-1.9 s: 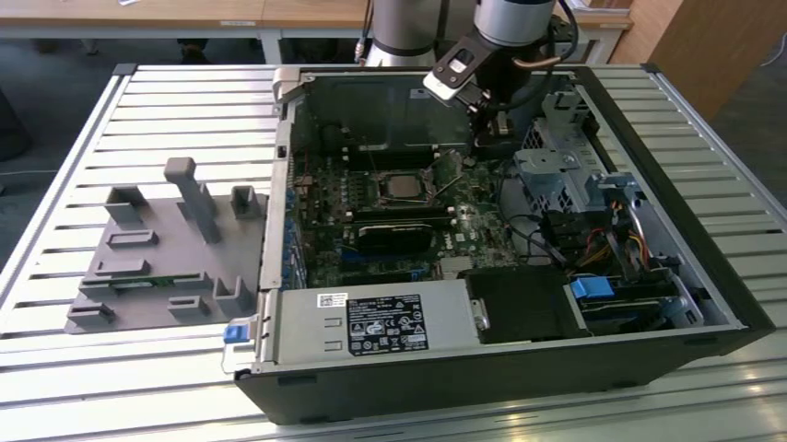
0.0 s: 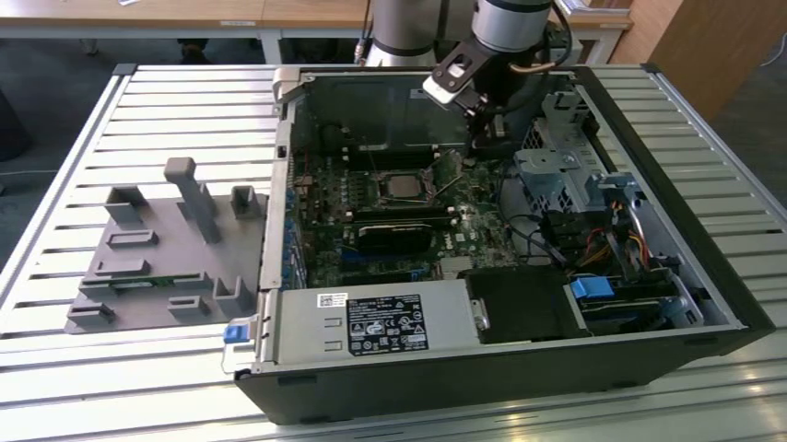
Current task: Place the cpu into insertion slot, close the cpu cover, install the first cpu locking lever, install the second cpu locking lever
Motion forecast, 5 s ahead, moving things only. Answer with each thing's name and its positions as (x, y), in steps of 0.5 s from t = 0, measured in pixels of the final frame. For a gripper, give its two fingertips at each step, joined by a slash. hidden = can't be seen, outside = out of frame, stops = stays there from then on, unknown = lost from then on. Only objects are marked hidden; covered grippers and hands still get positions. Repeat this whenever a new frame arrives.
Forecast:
metal cpu locking lever: (448, 185) (448, 185) (448, 185) (448, 185) (447, 185) (447, 184) (445, 183) (441, 182) (437, 181) stops
gripper: (471, 163)/(470, 160) (470, 164)/(469, 161) (470, 164)/(469, 162) (469, 165)/(469, 162) (469, 167)/(468, 164) (467, 168)/(466, 165) (460, 168)/(459, 165) (455, 168)/(454, 165) (449, 169)/(448, 166) (443, 169)/(442, 166) (438, 169)/(437, 167)

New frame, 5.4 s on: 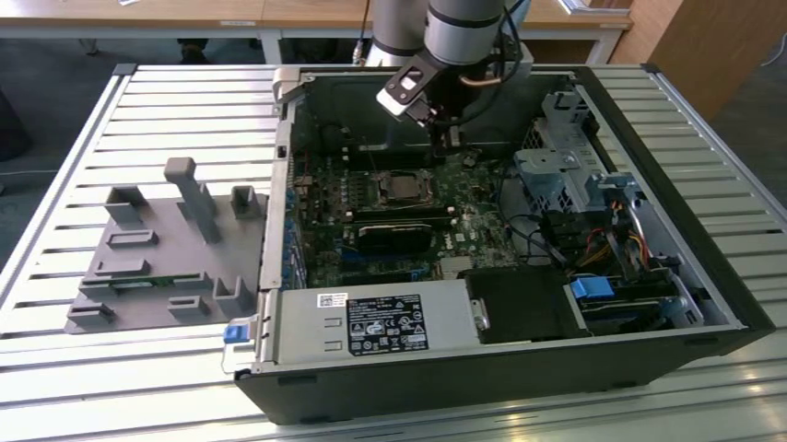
metal cpu locking lever: (429, 180) (428, 181) (426, 182) (424, 183) (421, 184) (419, 185) (417, 186) (415, 188) (412, 189) stops
gripper: (435, 171)/(434, 168) (433, 173)/(432, 170) (428, 174)/(427, 171) (420, 175)/(419, 172) (418, 180)/(418, 177) (414, 182)/(414, 179) (408, 183)/(407, 180) (406, 186)/(406, 183) (403, 187)/(402, 184) (398, 188)/(397, 185) (394, 189)/(394, 186)

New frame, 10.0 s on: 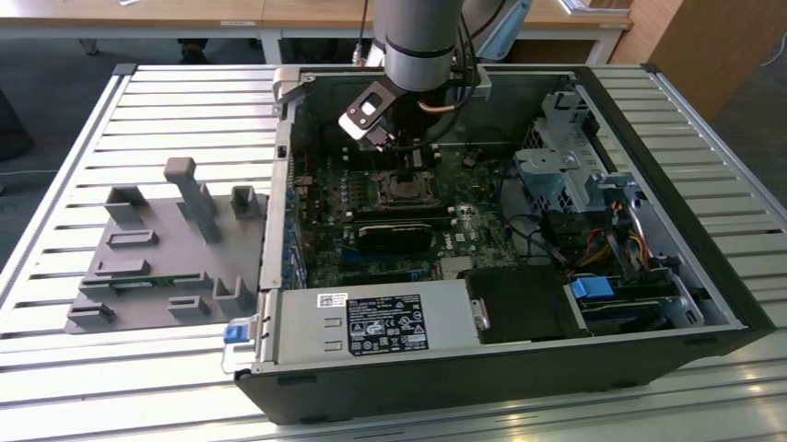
gripper: (404, 188)/(404, 185) (404, 185)/(404, 183) (405, 182)/(404, 179) (405, 178)/(405, 175) (406, 172)/(405, 170) (407, 166)/(406, 164) stops

